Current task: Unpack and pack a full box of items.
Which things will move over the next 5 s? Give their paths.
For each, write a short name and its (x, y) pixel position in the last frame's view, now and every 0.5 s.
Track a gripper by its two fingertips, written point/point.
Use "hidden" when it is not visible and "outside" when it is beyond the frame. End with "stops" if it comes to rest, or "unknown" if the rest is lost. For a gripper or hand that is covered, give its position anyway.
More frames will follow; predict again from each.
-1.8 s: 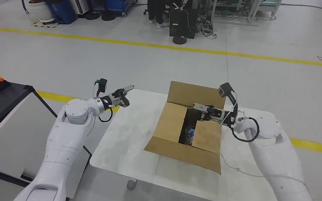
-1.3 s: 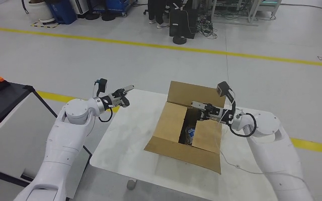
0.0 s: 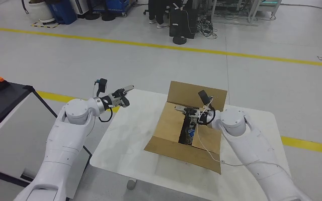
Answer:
cardboard box: (187, 128) (184, 129) (181, 129) (180, 129) stops
left gripper: (133, 86)/(127, 105) (133, 86)/(127, 105) (133, 86)/(127, 105) (130, 85)/(125, 103) (124, 83)/(121, 101) (106, 80)/(106, 99) stops
right gripper: (175, 108)/(187, 122) (172, 105)/(182, 119) (168, 102)/(178, 117) (160, 98)/(170, 114) (148, 95)/(158, 111) (134, 104)/(150, 115) (131, 108)/(150, 118) (135, 99)/(151, 109) (184, 106)/(193, 118) (201, 110)/(204, 122) (225, 113)/(221, 124)

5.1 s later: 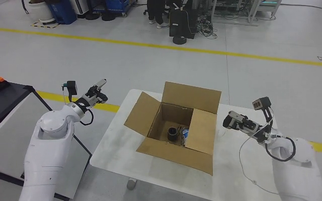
left gripper: (106, 80)/(106, 99) (106, 79)/(107, 98) (138, 94)/(134, 107) (157, 102)/(147, 113) (176, 110)/(160, 119) (195, 117)/(174, 123) (203, 114)/(184, 122) (204, 113)/(185, 122) (207, 118)/(186, 128) (210, 125)/(186, 136) (230, 128)/(205, 136)
right gripper: (230, 113)/(225, 125) (266, 112)/(242, 124) (266, 112)/(242, 124) (266, 112)/(242, 124) (266, 112)/(242, 124) (266, 112)/(242, 124) (266, 112)/(242, 124) (266, 112)/(242, 124) (266, 112)/(242, 124) (266, 112)/(242, 124) (272, 111)/(245, 122)

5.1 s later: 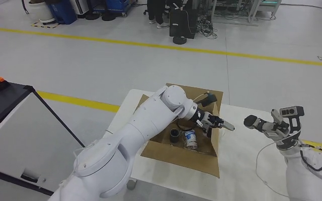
left gripper: (234, 129)/(209, 136) (248, 145)/(222, 150) (251, 148)/(224, 153) (249, 143)/(223, 149) (226, 123)/(205, 132) (206, 106)/(188, 117) (184, 92)/(171, 105) (174, 87)/(163, 100) (172, 87)/(161, 100) (174, 90)/(162, 102) (182, 101)/(168, 109)
right gripper: (273, 111)/(246, 122) (301, 110)/(262, 120) (270, 91)/(243, 109) (251, 99)/(241, 120) (238, 107)/(232, 128) (241, 107)/(235, 126) (222, 110)/(229, 123) (211, 113)/(224, 123) (206, 114)/(220, 123) (215, 113)/(223, 123) (237, 111)/(235, 121)

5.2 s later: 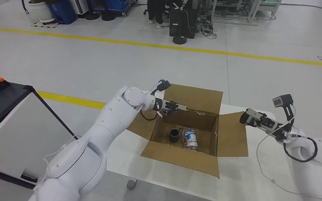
dark cylindrical cup: (174, 136) (174, 136) (174, 136) (173, 135) (172, 135) (172, 135) (172, 135) (172, 135) (172, 132) (172, 129) (174, 131)
left gripper: (187, 108)/(172, 114) (187, 116)/(171, 119) (185, 123)/(170, 125) (183, 129)/(168, 131) (180, 130)/(167, 133) (179, 132)/(167, 135) (179, 133)/(168, 136) (178, 132)/(168, 135) (178, 129)/(168, 132) (178, 126)/(169, 129) (180, 128)/(171, 131)

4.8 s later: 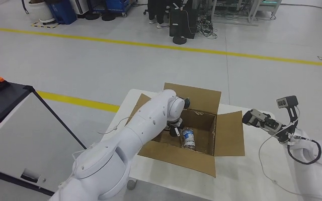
dark cylindrical cup: (174, 131) (175, 131) (175, 129) (176, 129) (176, 129) (174, 127) (170, 121) (164, 119) (156, 119) (141, 117) (126, 115)
left gripper: (180, 128)/(171, 131) (180, 128)/(172, 131) (181, 127)/(172, 130) (182, 126)/(173, 129) (183, 127)/(174, 129) (181, 125)/(172, 127) (176, 119)/(168, 122) (169, 117)/(161, 119) (162, 117)/(153, 119) (145, 114)/(138, 118) (129, 112)/(123, 116)

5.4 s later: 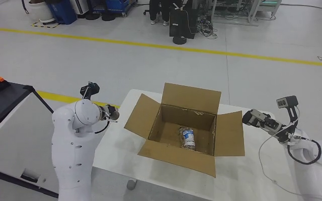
dark cylindrical cup: (114, 114) (116, 123) (117, 129) (116, 130) (115, 130) (115, 131) stops
left gripper: (116, 110)/(111, 115) (120, 118)/(114, 123) (120, 124)/(114, 129) (120, 125)/(113, 130) (119, 125)/(112, 130) (118, 126)/(112, 131) (118, 127)/(111, 131) (118, 127)/(111, 132) (118, 125)/(109, 130) (112, 117)/(100, 124) (100, 107)/(84, 120)

